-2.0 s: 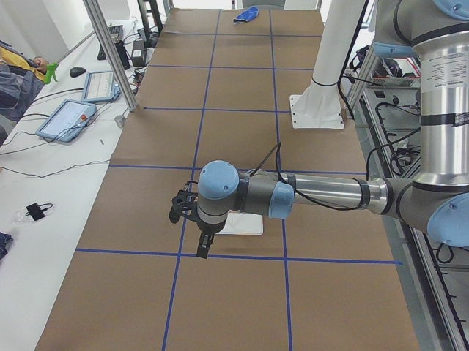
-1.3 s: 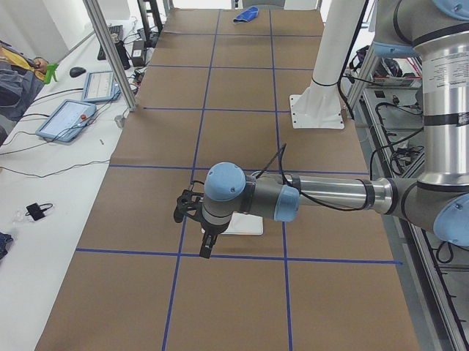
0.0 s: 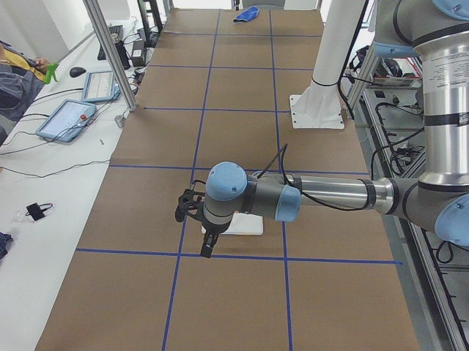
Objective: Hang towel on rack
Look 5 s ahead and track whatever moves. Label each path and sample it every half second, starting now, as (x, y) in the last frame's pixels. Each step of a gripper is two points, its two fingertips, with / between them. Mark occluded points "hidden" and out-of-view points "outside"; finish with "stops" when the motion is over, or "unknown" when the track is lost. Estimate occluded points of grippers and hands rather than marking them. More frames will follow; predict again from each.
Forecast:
robot's right gripper: (240, 12)/(238, 8) (243, 15)/(240, 11) (242, 12)/(239, 8) (240, 9)/(238, 5) (244, 9)/(242, 5) (242, 8)/(240, 4) (236, 17)/(232, 13) (237, 23)/(231, 20) (239, 24)/(233, 22) stops

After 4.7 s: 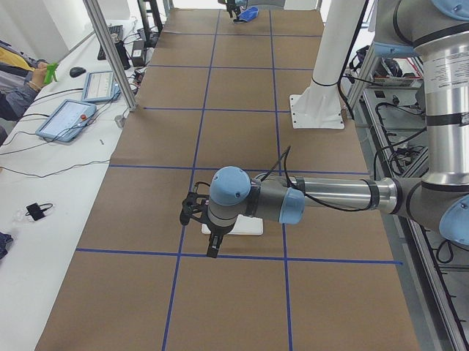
blue towel: (247, 15) (247, 15) (247, 15) (246, 15) (242, 15) (224, 12) (220, 21) (217, 30) (217, 42) (218, 56) hidden
robot's left gripper: (212, 251)/(220, 224) (212, 251)/(220, 224) (212, 251)/(220, 224) (212, 251)/(220, 224) (212, 250)/(220, 224) (211, 238)/(217, 211) (198, 196)/(198, 171) (189, 146)/(184, 124) (189, 130)/(184, 109) (197, 112)/(185, 95) (211, 90)/(194, 79)
robot's right gripper: (240, 21)/(234, 19) (240, 22)/(235, 20) (241, 22)/(235, 21) (240, 22)/(238, 21) (233, 17)/(233, 17) (221, 0)/(221, 0) outside (215, 14)/(215, 13) (215, 25)/(215, 25) (216, 39)/(216, 39) (213, 51)/(213, 51)

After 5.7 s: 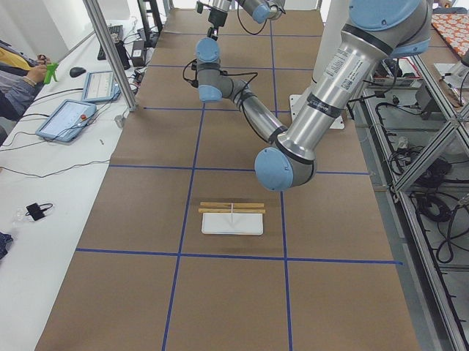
blue towel: hidden (207, 64) hidden hidden hidden hidden hidden hidden hidden hidden (198, 103)
robot's left gripper: (222, 79)/(203, 72) (223, 77)/(205, 71) (222, 77)/(203, 72) (219, 75)/(201, 70) (221, 75)/(202, 70) (223, 75)/(204, 71) (223, 75)/(206, 71) (219, 75)/(211, 73) (216, 74)/(215, 74) (210, 78)/(210, 78) (203, 93)/(202, 92)
robot's right gripper: (207, 54)/(207, 54) (205, 56)/(205, 55) (207, 55)/(207, 55) (211, 56)/(211, 56) (211, 56)/(211, 56) (213, 57)/(213, 57) (214, 57)/(214, 57) (213, 57)/(213, 57) (212, 56)/(211, 56) (214, 54)/(209, 50) (214, 49)/(209, 42)

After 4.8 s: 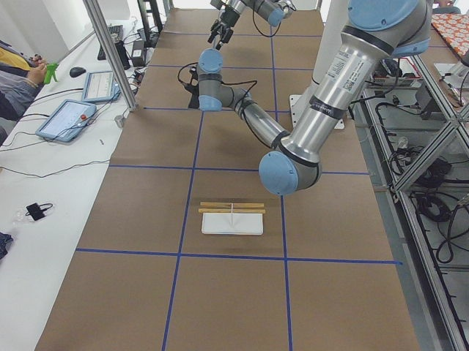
blue towel: (201, 92) (193, 120) (191, 142) (192, 159) (205, 172) (220, 184) (225, 193) (224, 200) (224, 205) stops
robot's left gripper: (203, 83)/(202, 83) (203, 110)/(203, 110) (199, 138)/(198, 137) (201, 150)/(201, 149) (216, 170)/(216, 169) (228, 186)/(227, 185) (231, 201)/(231, 200) (232, 210)/(231, 209) (231, 213)/(231, 212) (232, 209)/(231, 209) (233, 213)/(230, 203)
robot's right gripper: (217, 49)/(210, 43) (211, 50)/(208, 42) (207, 54)/(206, 46) (206, 58)/(205, 49) (205, 56)/(204, 47) (205, 48)/(203, 41) (204, 46)/(203, 39) stops

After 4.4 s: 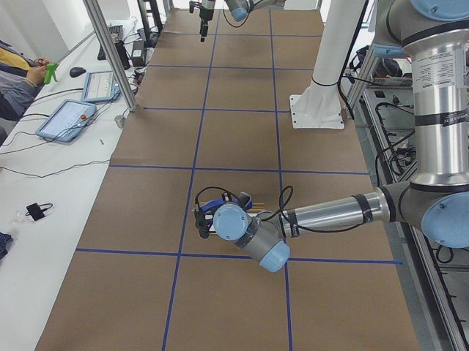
blue towel: (224, 205) (224, 206) (225, 207) (226, 208) (226, 211) (227, 213) (228, 214) stops
robot's left gripper: (231, 210)/(231, 209) (232, 211)/(231, 206) (230, 220)/(226, 201) (213, 251)/(211, 225) (200, 265)/(202, 238) (190, 271)/(196, 244) (187, 254)/(193, 229) (197, 239)/(202, 214) (200, 238)/(208, 213) (199, 237)/(208, 213) (197, 234)/(206, 210)
robot's right gripper: (204, 42)/(203, 35) (204, 43)/(203, 36) (204, 42)/(203, 35) (204, 39)/(203, 32) (210, 24)/(208, 18) (222, 17)/(220, 11) (227, 16)/(225, 10) (225, 17)/(223, 11) (218, 18)/(217, 12) (214, 18)/(213, 12) (214, 20)/(213, 14)

